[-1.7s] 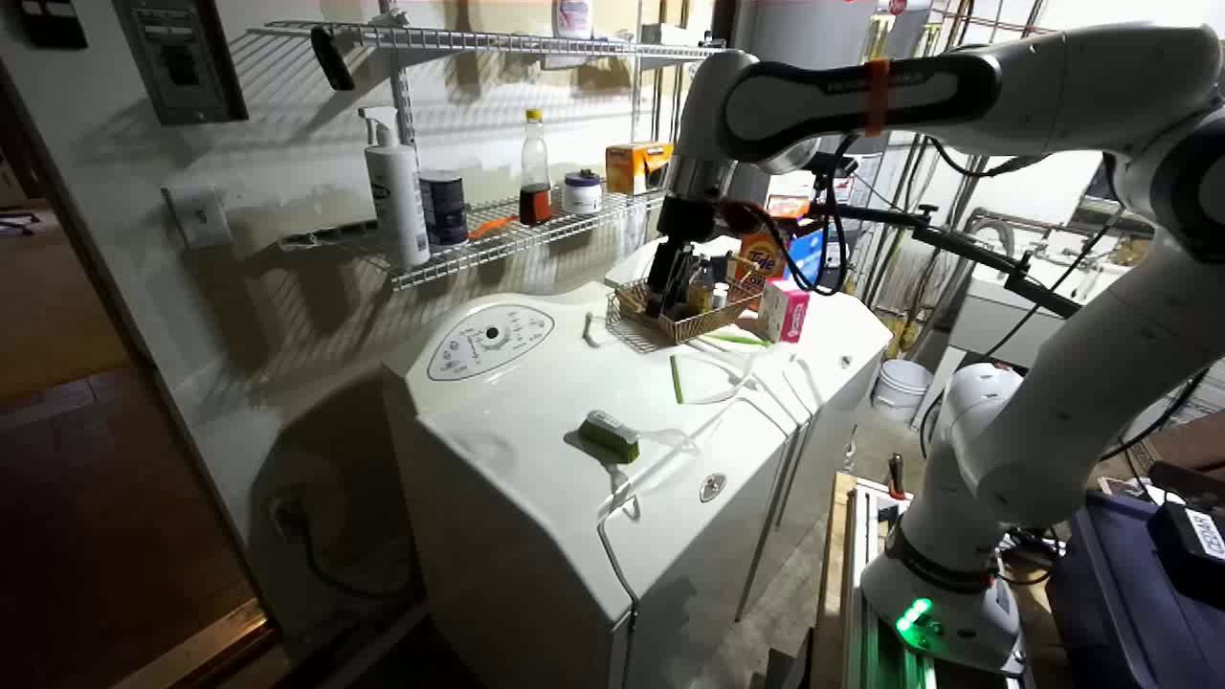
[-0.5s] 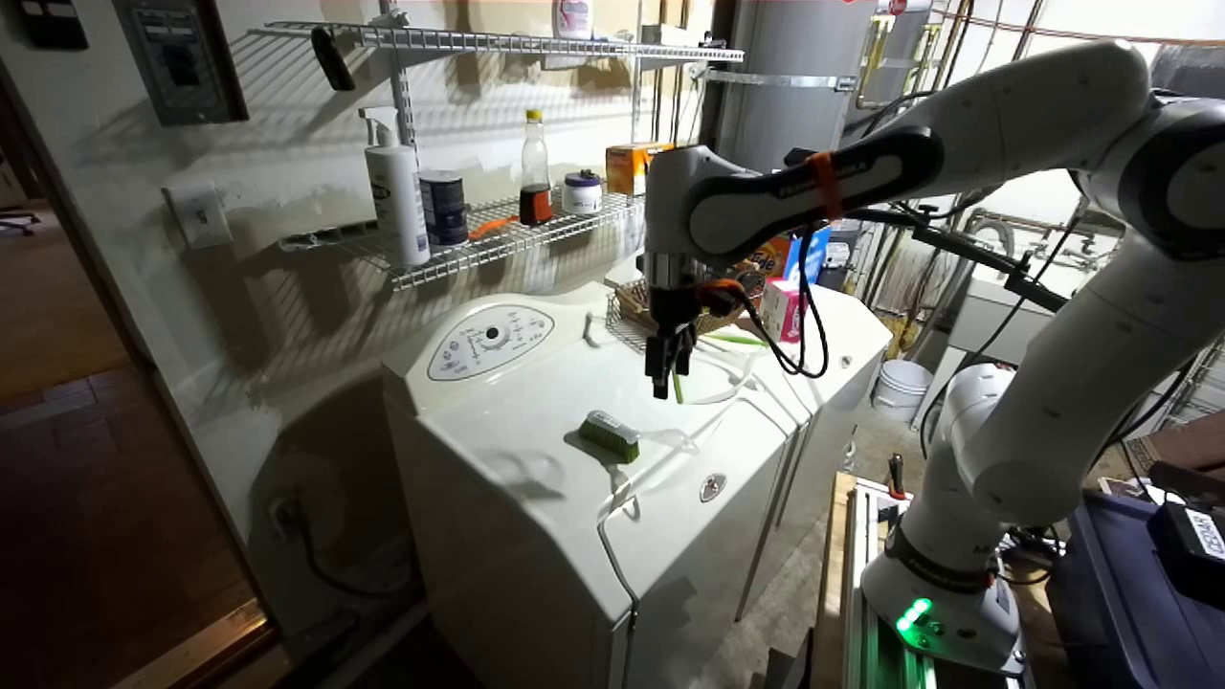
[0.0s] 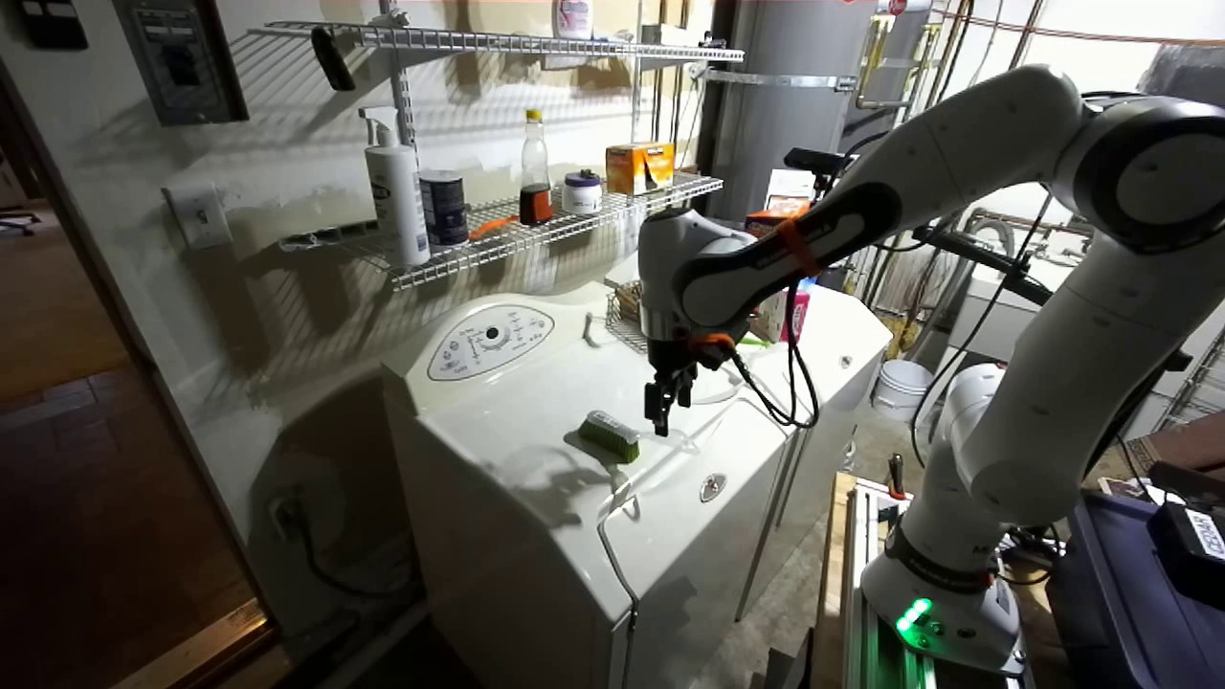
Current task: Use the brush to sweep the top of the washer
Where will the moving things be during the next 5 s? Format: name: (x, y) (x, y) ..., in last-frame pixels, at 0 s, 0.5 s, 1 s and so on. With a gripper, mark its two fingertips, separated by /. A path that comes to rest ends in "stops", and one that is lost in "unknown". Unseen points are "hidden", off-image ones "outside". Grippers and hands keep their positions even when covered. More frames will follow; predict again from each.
white brush with green bristles: (628, 438) (628, 438) (628, 438) (628, 438) (594, 422) (561, 420) (549, 469) (548, 489) (567, 467) (594, 444) (595, 452)
gripper: (684, 405)/(662, 432) (688, 424)/(665, 453) (681, 428)/(661, 451) (678, 434)/(666, 448) (662, 404)/(649, 417) (619, 413)/(609, 428) (612, 463)/(603, 480) (611, 481)/(602, 497) (625, 465)/(615, 479) (658, 452)/(646, 464) (661, 450)/(649, 461)

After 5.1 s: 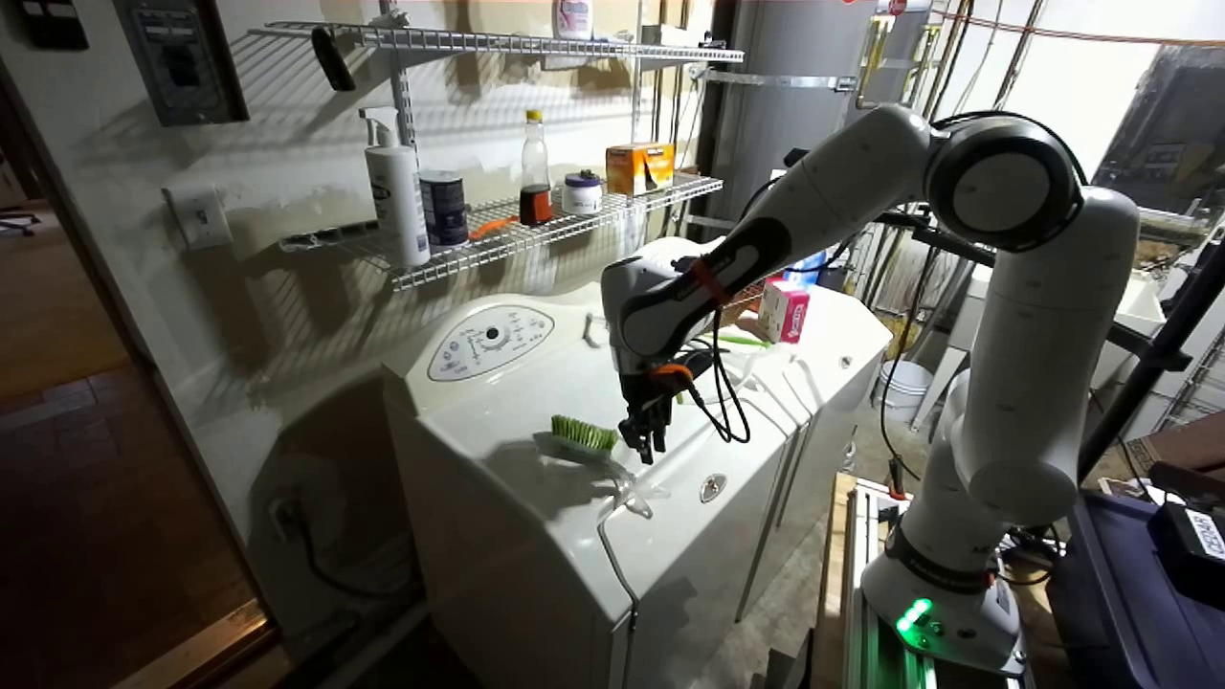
white brush with green bristles: (595, 454) (595, 454) (595, 454) (595, 454) (595, 454) (595, 454) (597, 446) (592, 397) (604, 384) (616, 374) (615, 378)
gripper: (660, 449)/(648, 460) (649, 439)/(625, 461) (649, 440)/(623, 465) (658, 467)/(632, 494) (655, 468)/(627, 494) (649, 482)/(635, 496) (638, 485)/(633, 490) (626, 442)/(622, 444) (646, 406)/(644, 405) stops

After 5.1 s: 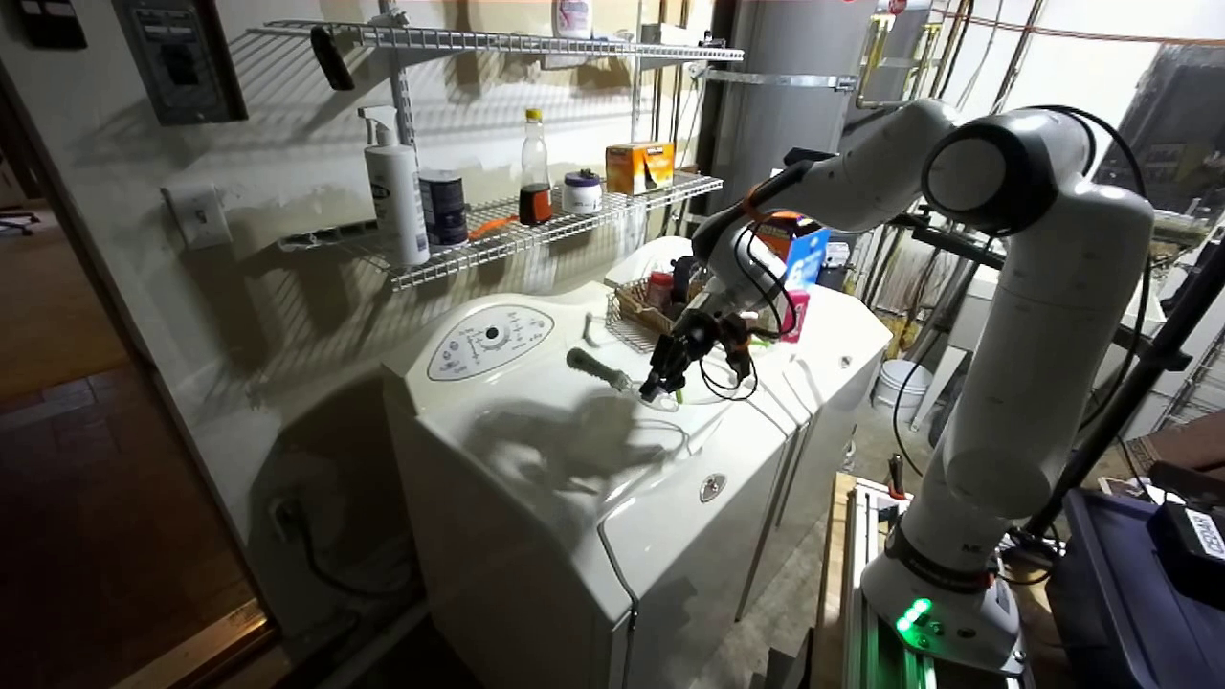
white brush with green bristles: (614, 379) (608, 388) (585, 410) (559, 435) (549, 459) (551, 465) (553, 447) (563, 416) (570, 402) (557, 390) (531, 404)
gripper: (649, 402)/(647, 397) (645, 399)/(644, 392) (638, 401)/(637, 393) (613, 433)/(612, 424) (591, 465)/(590, 457) (589, 472)/(587, 464) (581, 460)/(579, 453) (579, 433)/(578, 426) (582, 419)/(581, 412) (580, 377)/(581, 369) (552, 415)/(552, 407)

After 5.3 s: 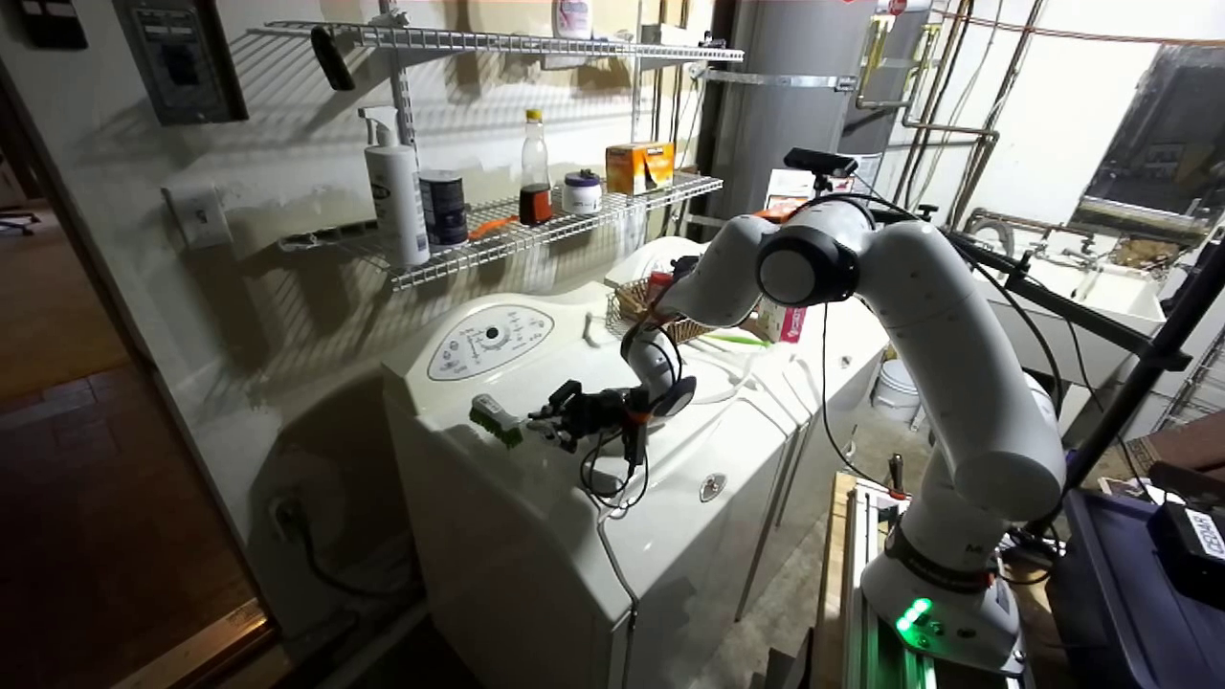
white brush with green bristles: (513, 423) (506, 424) (517, 417) (545, 410) (575, 400) (586, 390) (572, 393) (550, 405) (535, 448) (534, 443) (542, 430)
gripper: (532, 430)/(533, 422) (514, 436)/(514, 429) (524, 432)/(523, 425) (556, 430)/(554, 424) (587, 422)/(585, 416) (596, 403)/(594, 397) (589, 379)/(588, 372) (578, 408)/(577, 400) (567, 462)/(566, 454) (553, 463)/(551, 456) (557, 451)/(555, 445)

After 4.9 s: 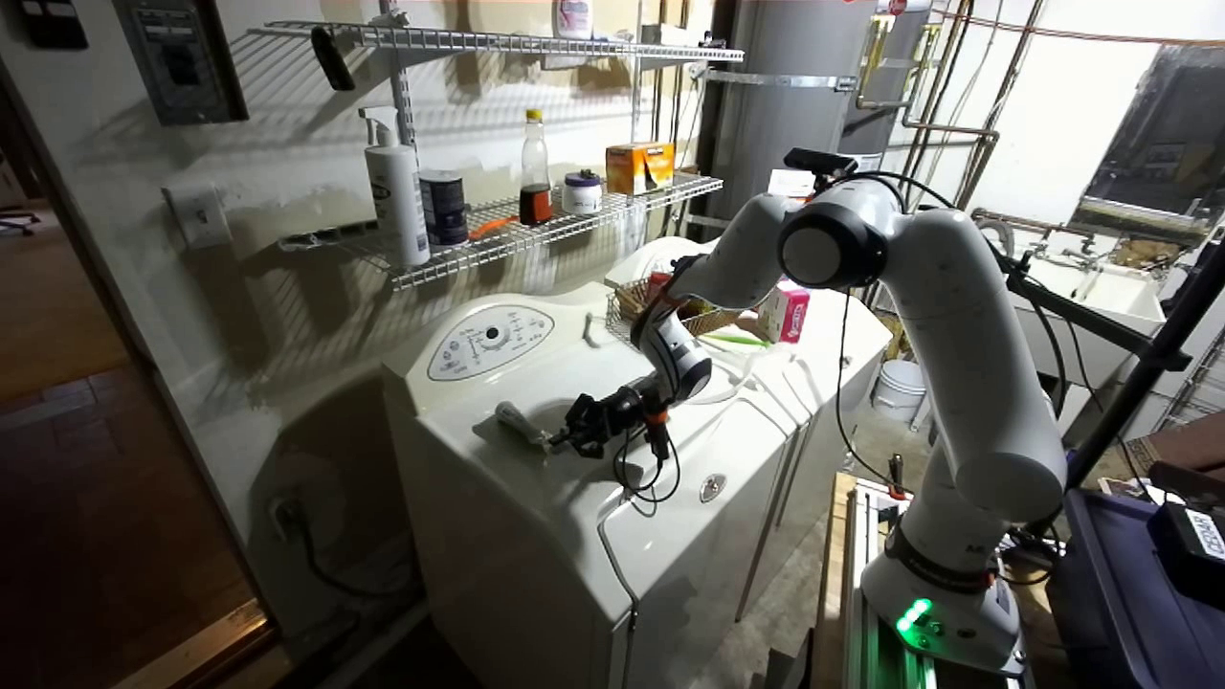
white brush with green bristles: (540, 433) (562, 414) (578, 400) (591, 387) (561, 356) (539, 351) (519, 356) (498, 379) (480, 399) stops
gripper: (555, 454)/(553, 447) (574, 432)/(573, 426) (594, 417)/(592, 411) (597, 398)/(596, 392) (579, 358)/(579, 351) (549, 336)/(550, 329) (540, 358)/(541, 350) (498, 395)/(498, 388) (482, 404)/(482, 396) (478, 409)/(477, 401) (490, 400)/(489, 393)

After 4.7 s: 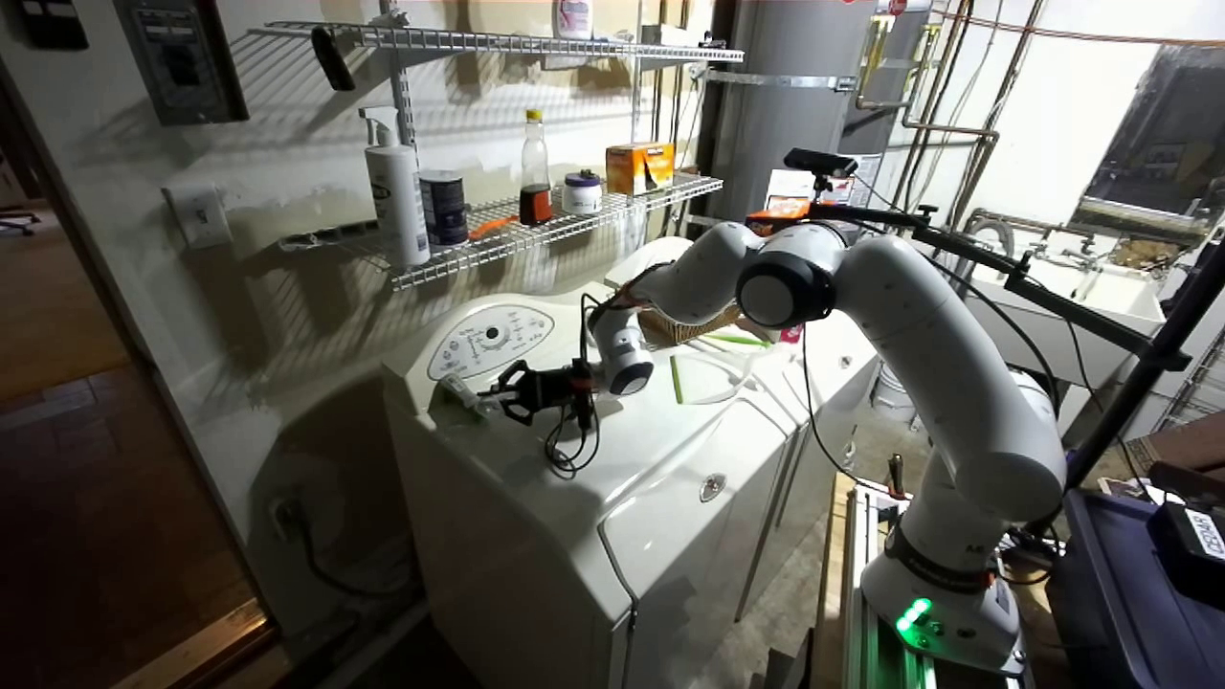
white brush with green bristles: (480, 398) (486, 393) (494, 391) (503, 389) (529, 376) (557, 365) (569, 359) (566, 357) (560, 365) (549, 386) (538, 408)
gripper: (480, 406)/(479, 399) (505, 394)/(504, 388) (537, 380)/(536, 374) (540, 378)/(539, 372) (559, 371)/(558, 364) (591, 361)/(590, 355) (607, 359)/(606, 353) (588, 340)/(587, 334) (590, 313)/(591, 306) (612, 328)/(613, 322) (607, 342)/(604, 310)

